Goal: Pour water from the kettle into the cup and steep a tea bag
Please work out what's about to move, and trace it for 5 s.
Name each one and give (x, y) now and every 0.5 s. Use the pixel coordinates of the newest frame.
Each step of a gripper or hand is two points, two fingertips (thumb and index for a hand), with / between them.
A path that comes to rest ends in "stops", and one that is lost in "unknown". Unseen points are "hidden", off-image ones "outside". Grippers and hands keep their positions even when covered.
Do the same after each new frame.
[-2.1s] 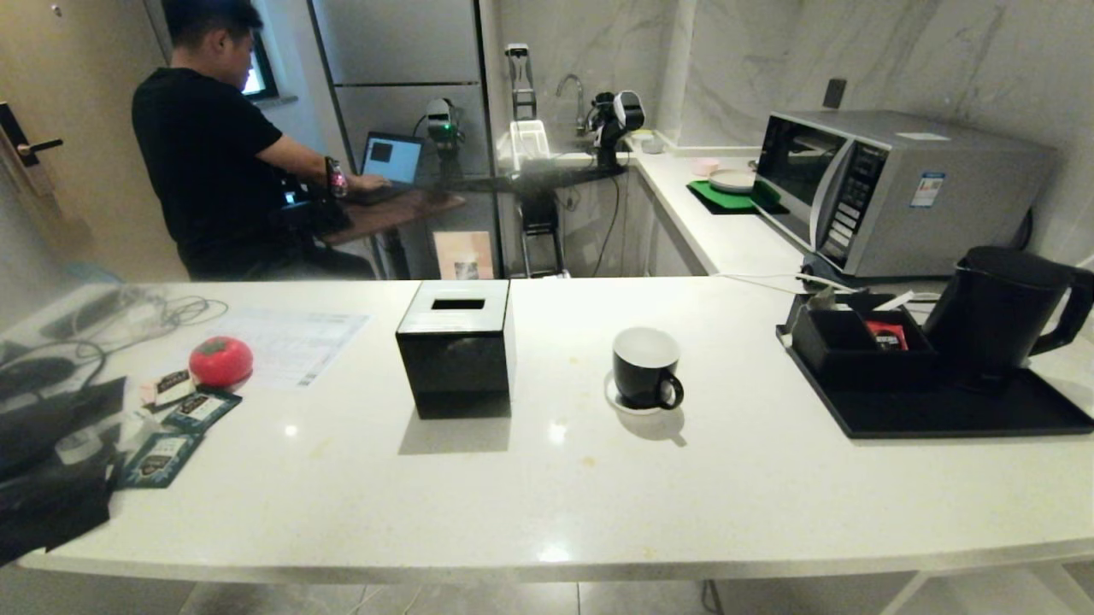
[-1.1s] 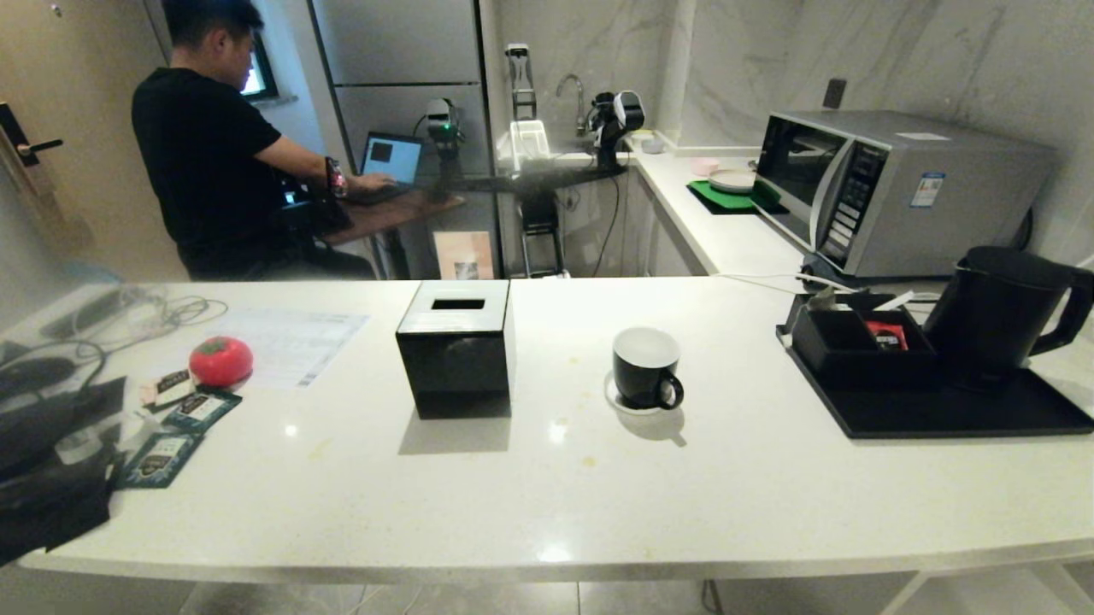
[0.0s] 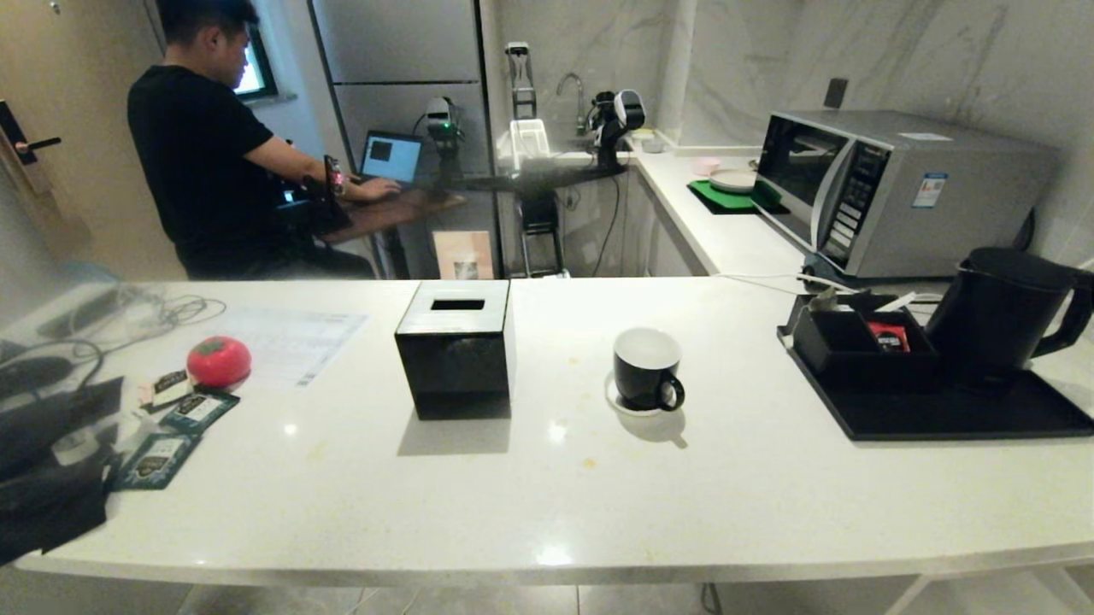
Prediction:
black electric kettle: (1002, 316) (946, 315) (905, 313) (875, 313) stops
black tray: (944, 386) (882, 388) (841, 387) (812, 386) stops
black tea bag organizer: (863, 345) (806, 345) (767, 344) (738, 343) stops
seated person's right hand: (385, 181)/(402, 184) (360, 178)/(376, 182) (339, 176)/(355, 179) (324, 175)/(339, 178) (327, 177)/(342, 180) (332, 182)/(347, 188) stops
robot's right gripper: outside outside outside outside outside outside outside outside outside outside (1072, 421)/(1074, 421)

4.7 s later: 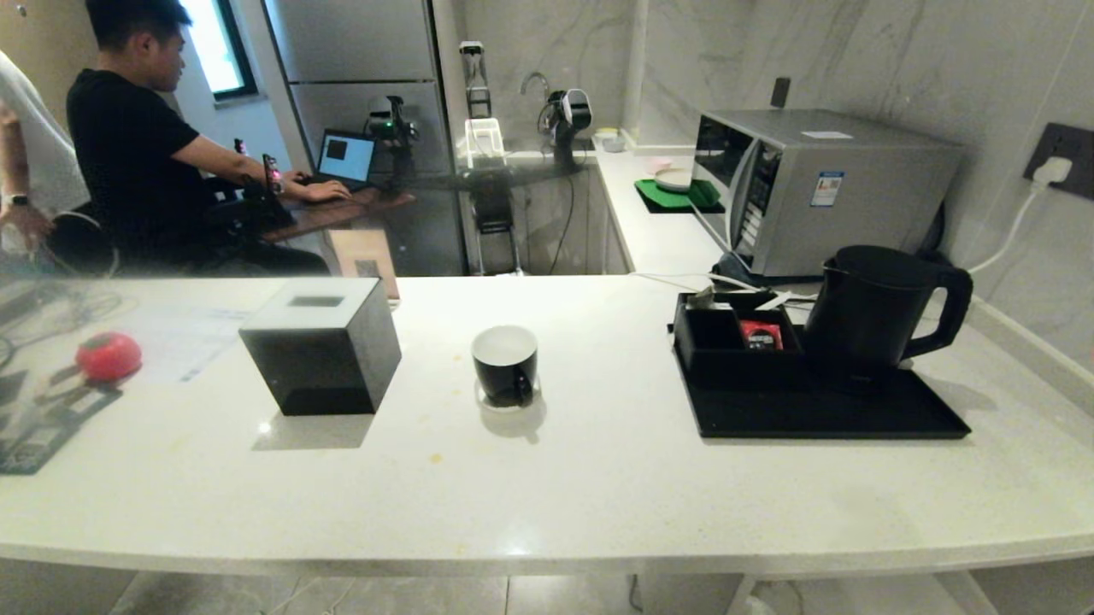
robot's right gripper: outside (1060, 417)/(1063, 418) (1049, 402)/(1052, 403) (1025, 380)/(1028, 380) (978, 374)/(1029, 383) (945, 355)/(1021, 369) (935, 335)/(1020, 350) (937, 313)/(1025, 329) (933, 312)/(1021, 329) (930, 306)/(1016, 322) (930, 290)/(1015, 306)

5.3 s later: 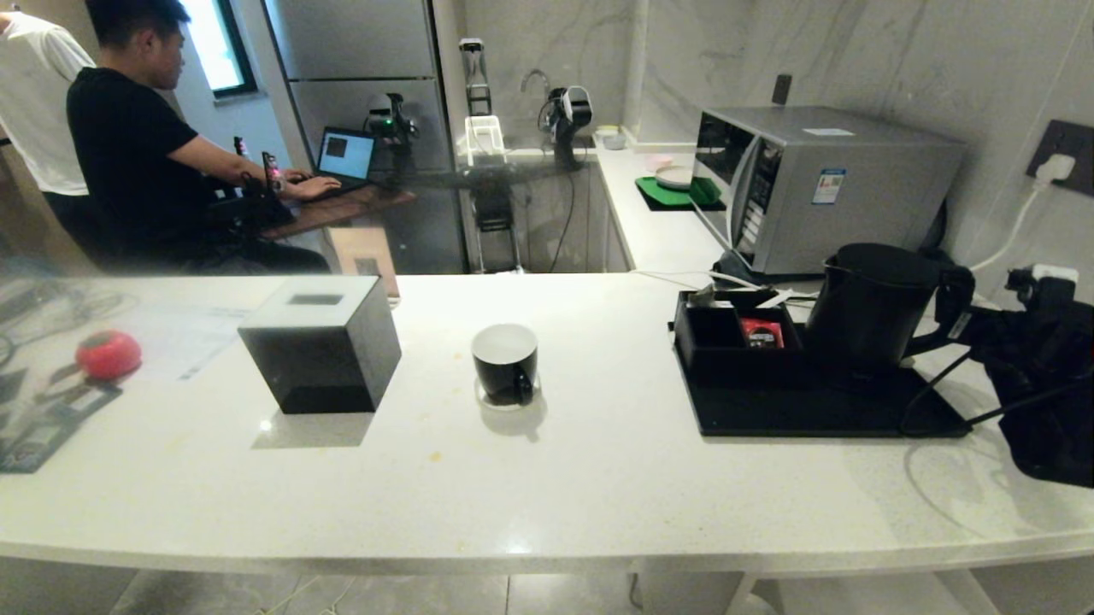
black electric kettle: (875, 313) (876, 312) (884, 311) (888, 309) (891, 307) (895, 309) (902, 316) (903, 314) (895, 311) (899, 309) (926, 311)
robot's right gripper: (930, 284)/(1014, 299) (930, 282)/(1013, 298) (947, 287)/(992, 295) (961, 289)/(978, 292) (965, 275)/(982, 277) (964, 284)/(980, 287) (972, 296)/(989, 299) (985, 282)/(1003, 286) (969, 281)/(986, 285) (974, 281)/(991, 286) (1002, 277)/(1020, 282)

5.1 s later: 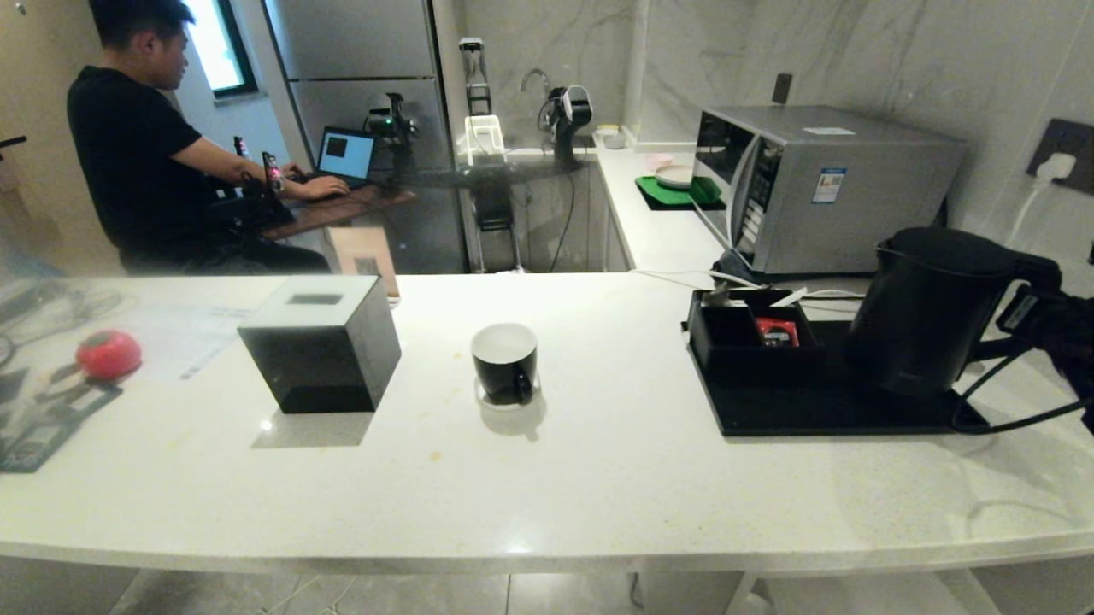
black electric kettle: (933, 311) (939, 304) (943, 301) (948, 293) (950, 283) (925, 279) (870, 275) (815, 285) (783, 297) (779, 304) (777, 307)
robot's right gripper: (1015, 278)/(1034, 283) (1031, 271)/(1049, 277) (1031, 266)/(1050, 272) (1042, 258)/(1061, 263) (1053, 246)/(1072, 251) (1023, 233)/(1043, 238) (960, 226)/(978, 230) (899, 232)/(917, 235) (870, 245)/(888, 249) (866, 251)/(884, 255) (864, 253)/(882, 257)

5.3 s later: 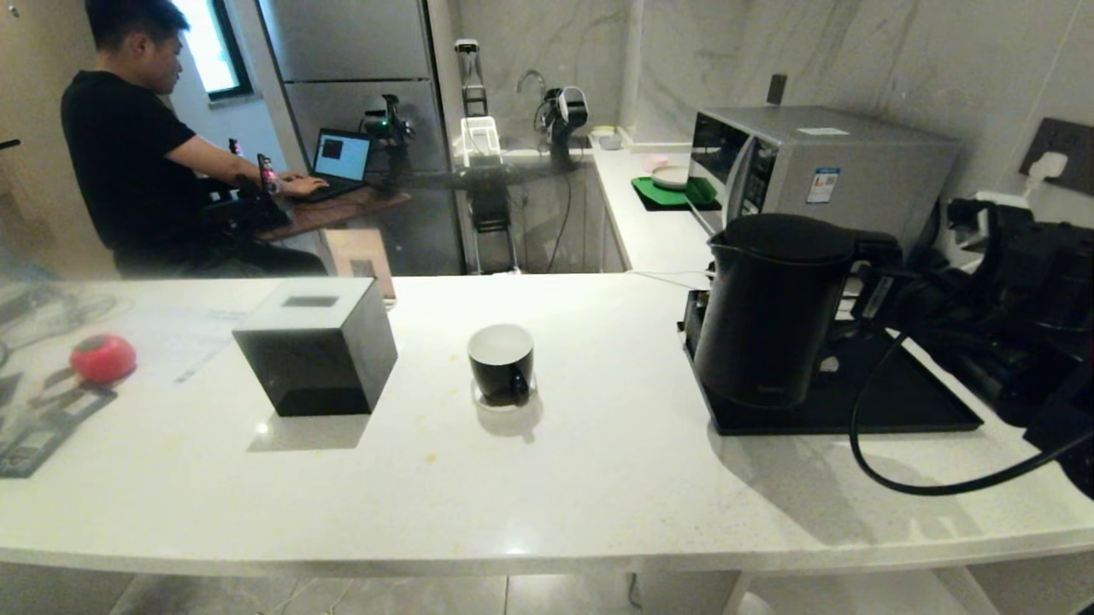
black electric kettle: (776, 309) (778, 308) (779, 308) (787, 311) (785, 306) (789, 314) (793, 323) (795, 325) (796, 327) (795, 331) (791, 335)
black tray: (826, 381) (887, 381) (947, 381) (959, 379) stops
black tea bag organizer: (749, 340) (808, 340) (867, 340) (878, 340) stops
seated person's right hand: (313, 179)/(328, 184) (338, 179)/(354, 184) (364, 178)/(380, 183) stops
robot's right gripper: (863, 257)/(881, 261) (863, 258)/(881, 261) (864, 257)/(882, 261) (867, 260)/(885, 263) (867, 260)/(886, 263) (867, 263)/(886, 266) (874, 269)/(893, 272) (877, 274)/(896, 277) stops

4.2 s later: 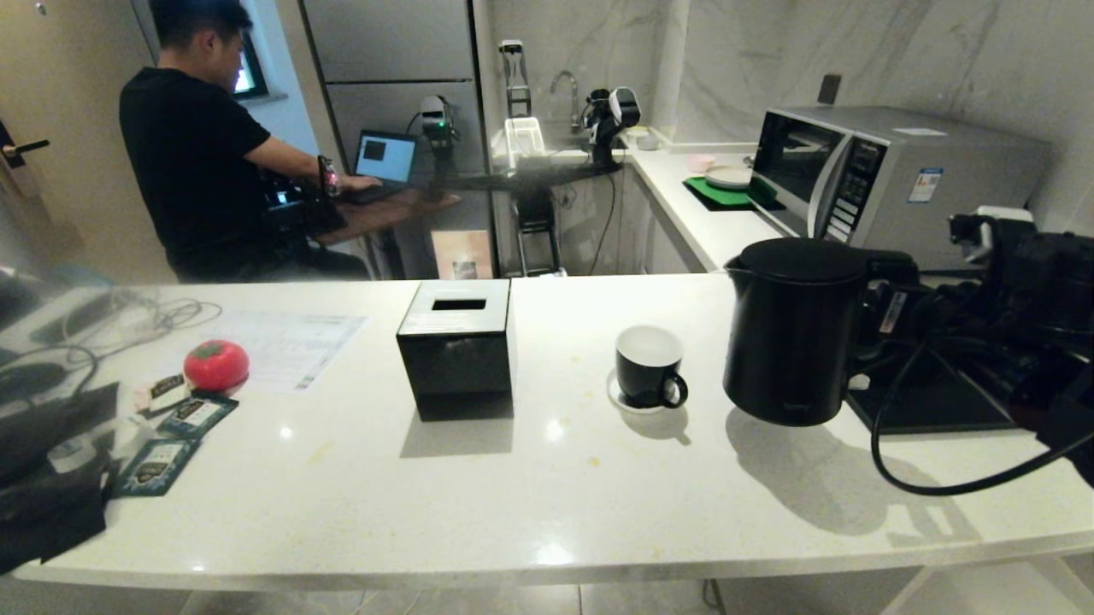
black electric kettle: (797, 328) (793, 332) (790, 337) (791, 333) (791, 337) (788, 334) (778, 334) (780, 334) (781, 331) (778, 324) (771, 320)
robot's right gripper: (878, 276)/(897, 278) (875, 278)/(894, 281) (870, 283)/(889, 285) (868, 276)/(886, 276) (863, 273)/(882, 272) (857, 266)/(876, 263) (837, 257)/(856, 253) (830, 252)/(848, 247) (826, 253)/(843, 246) (821, 239)/(837, 230) (808, 234)/(824, 224)

